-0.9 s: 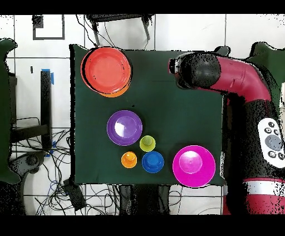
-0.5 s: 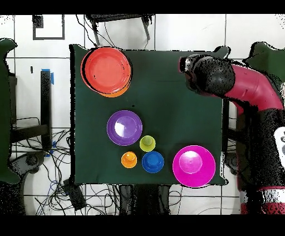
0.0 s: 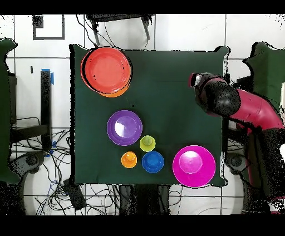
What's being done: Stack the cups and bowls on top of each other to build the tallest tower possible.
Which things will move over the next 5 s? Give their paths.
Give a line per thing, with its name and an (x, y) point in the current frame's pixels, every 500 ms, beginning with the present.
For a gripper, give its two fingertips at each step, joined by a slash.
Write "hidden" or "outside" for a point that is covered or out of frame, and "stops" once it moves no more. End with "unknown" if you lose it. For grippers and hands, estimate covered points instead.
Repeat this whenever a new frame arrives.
gripper: (197, 74)/(207, 75) (185, 95)/(194, 96) (182, 102)/(191, 103) (190, 109)/(199, 111) (198, 94)/(207, 96) (195, 70)/(205, 72) (188, 74)/(197, 75) (185, 94)/(194, 94) (186, 110)/(195, 112) (192, 120)/(200, 125) (187, 133)/(193, 139)

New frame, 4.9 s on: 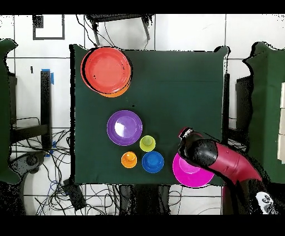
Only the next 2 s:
gripper: (189, 131)/(196, 136) (184, 141)/(190, 147) (182, 144)/(188, 150) (180, 149)/(185, 155) (178, 154)/(184, 160)

